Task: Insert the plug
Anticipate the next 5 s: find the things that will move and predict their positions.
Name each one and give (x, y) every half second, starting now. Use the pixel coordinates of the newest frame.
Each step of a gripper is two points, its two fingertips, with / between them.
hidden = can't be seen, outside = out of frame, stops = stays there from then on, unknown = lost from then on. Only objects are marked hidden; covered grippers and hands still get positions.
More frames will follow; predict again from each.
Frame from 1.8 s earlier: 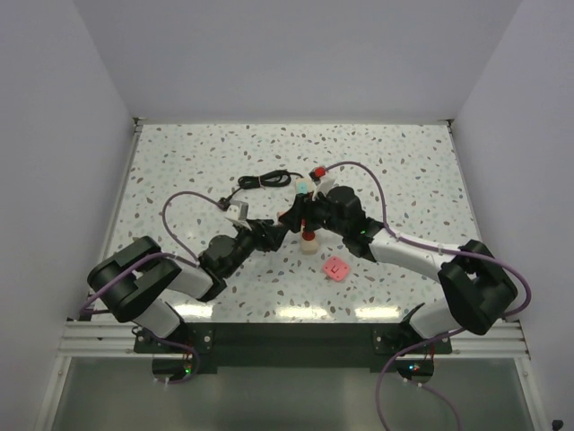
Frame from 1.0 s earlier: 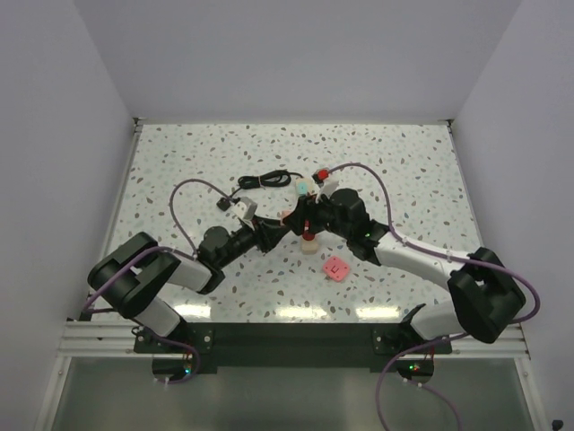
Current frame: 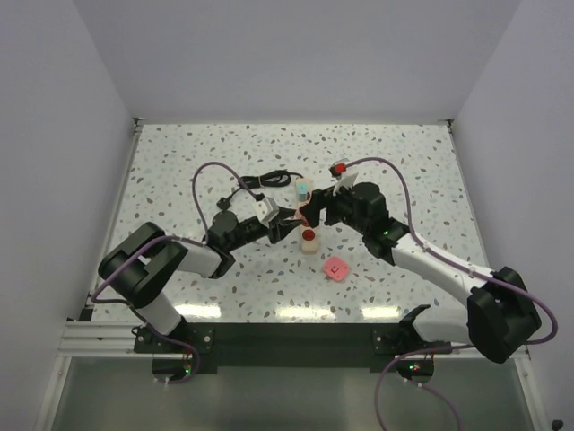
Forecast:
small salmon cube plug: (301, 216) (305, 222) (304, 227) (298, 243) (285, 246) (286, 246) (287, 245) (287, 242) (279, 223) stops
robot's left gripper: (298, 212)/(302, 220) (298, 222)/(301, 230) (297, 227)/(299, 235) (296, 231)/(296, 231) (275, 217)/(287, 236) (276, 229)/(290, 248) (281, 235)/(292, 253) (283, 241)/(290, 252) (276, 216)/(285, 228) stops
robot's right gripper: (301, 208)/(322, 198) (302, 230)/(311, 211) (300, 233)/(308, 214) (298, 237)/(304, 217) (289, 237)/(301, 219) (292, 231)/(305, 212) (292, 231)/(308, 211) (293, 228)/(310, 210) (287, 230)/(300, 219) (282, 227)/(293, 217) (280, 223)/(282, 222)

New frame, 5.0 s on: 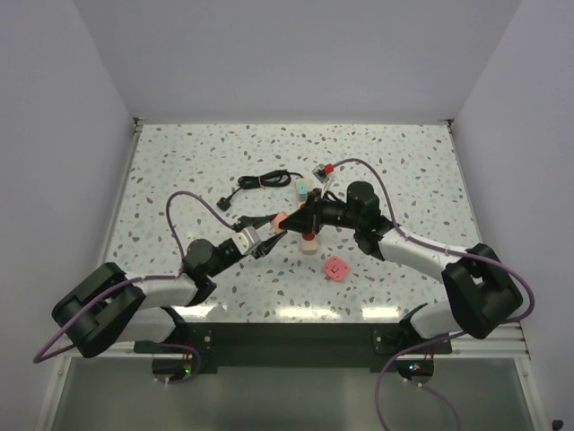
small salmon cube plug: (280, 222) (297, 206) (304, 203) hidden hidden hidden hidden hidden hidden hidden hidden
robot's left gripper: (279, 217)/(287, 231) (264, 204)/(285, 230) (226, 200)/(252, 210) stops
robot's right gripper: (280, 223)/(282, 222) (296, 205)/(302, 201) (300, 202)/(307, 200) (301, 199)/(309, 198) (302, 201)/(310, 199) (300, 201)/(308, 199) (300, 202)/(308, 200) (300, 204)/(308, 203) (301, 206)/(309, 205) stops

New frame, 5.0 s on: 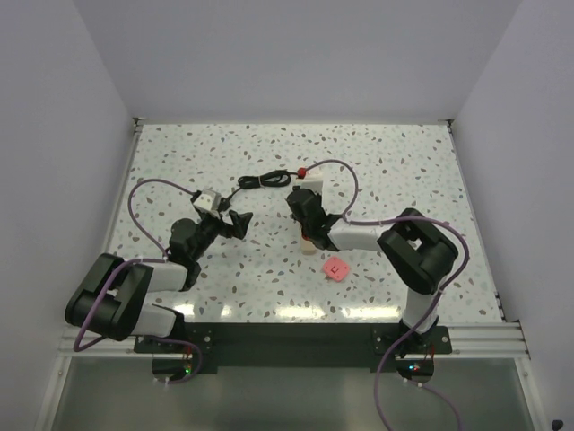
pink square plug: (335, 268) (335, 268) (335, 268) (335, 268) (335, 268) (335, 268) (337, 269) (337, 272) (309, 248) (293, 239) (295, 234)
robot's left gripper: (226, 203)/(251, 213) (226, 203)/(251, 213) (226, 203)/(251, 213) (233, 203)/(258, 216) (278, 233)/(299, 255) (326, 250)/(344, 275) (328, 256)/(346, 281) (330, 261)/(344, 280) (303, 241)/(318, 262) (285, 230)/(302, 251) (289, 224)/(305, 245)
robot's right gripper: (299, 208)/(307, 208) (298, 209)/(306, 208) (296, 204)/(304, 203) (286, 217)/(306, 211) (308, 200)/(337, 195) (336, 203)/(366, 202) (336, 207)/(366, 205) (337, 206)/(367, 204) (325, 208)/(352, 202) (299, 222)/(313, 211) (293, 235)/(301, 223)

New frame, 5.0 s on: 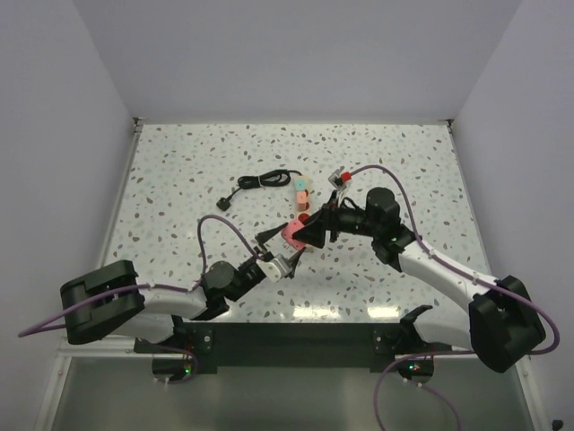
pink square plug: (295, 233) (294, 231) (305, 217) (314, 215) (311, 220) (309, 223) (307, 226) (307, 227) hidden hidden hidden
robot's left gripper: (289, 224)/(305, 245) (289, 221)/(305, 243) (275, 218)/(297, 245) (213, 197)/(242, 205) (213, 200)/(241, 206) stops
robot's right gripper: (293, 235)/(301, 223) (293, 232)/(294, 230) (306, 212)/(308, 210) (311, 218)/(314, 217) (309, 221)/(313, 220) (303, 222)/(307, 222) stops

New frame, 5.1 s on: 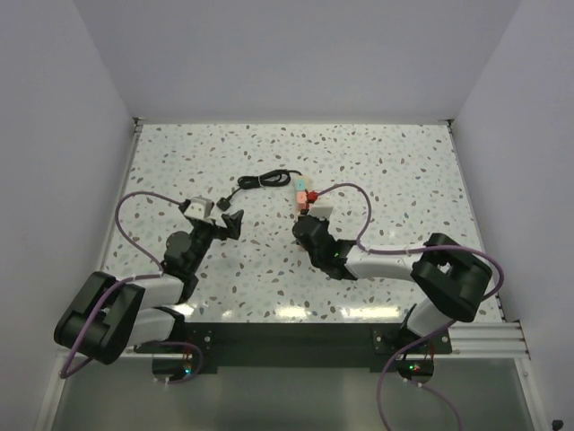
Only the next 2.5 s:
robot's left gripper: (214, 202)/(242, 210) (215, 203)/(243, 211) (215, 204)/(243, 212) (217, 203)/(244, 212) (219, 196)/(246, 203) (189, 192)/(220, 187)
robot's right gripper: (302, 225)/(306, 225) (305, 228)/(309, 228) (305, 228)/(310, 228) (303, 224)/(308, 224) (299, 225)/(323, 221) (320, 188)/(351, 187)

